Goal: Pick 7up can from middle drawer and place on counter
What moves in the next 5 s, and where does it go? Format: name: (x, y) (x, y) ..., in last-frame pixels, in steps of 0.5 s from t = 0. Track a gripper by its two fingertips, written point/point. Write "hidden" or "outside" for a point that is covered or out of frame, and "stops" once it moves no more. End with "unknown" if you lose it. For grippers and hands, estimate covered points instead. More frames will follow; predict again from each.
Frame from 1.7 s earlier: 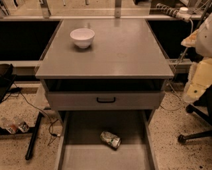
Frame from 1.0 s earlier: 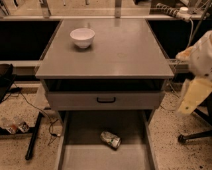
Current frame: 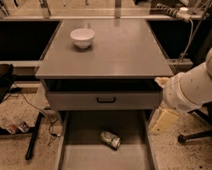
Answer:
robot gripper: (151, 133)/(155, 79) (149, 135)/(153, 81) (139, 143)/(145, 93) (131, 153)/(139, 109) (126, 155)/(136, 116) (122, 154)/(133, 117) (117, 154)/(128, 119) (111, 154)/(122, 122) (108, 156)/(118, 124) (105, 157)/(115, 125) (105, 155)/(114, 127)

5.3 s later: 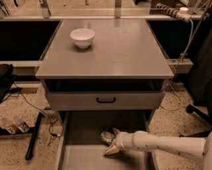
7up can: (111, 139) (110, 139) (110, 139) (111, 137) (117, 132) (124, 124) (132, 113) (137, 94) (139, 87) (135, 76) (126, 60)
robot gripper: (104, 153)/(113, 129) (105, 149)/(112, 131) (105, 146)/(111, 131) (107, 144)/(113, 129) (113, 140)/(118, 123) (121, 133)/(125, 115) (129, 124)/(134, 104) (134, 105)/(139, 84) (135, 99)/(140, 77) (131, 87)/(136, 65) (124, 71)/(127, 49)

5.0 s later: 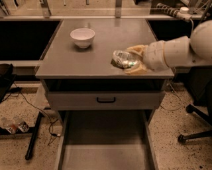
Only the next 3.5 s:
7up can: (126, 60) (119, 56) (119, 48) (121, 41) (123, 41) (122, 42) (122, 43) (122, 44)
robot gripper: (124, 71)/(127, 49) (118, 65)/(119, 46) (116, 55)/(119, 39) (117, 47)/(121, 32) (119, 47)/(123, 33) (118, 49)/(123, 34) (118, 49)/(123, 35) (118, 51)/(122, 36)

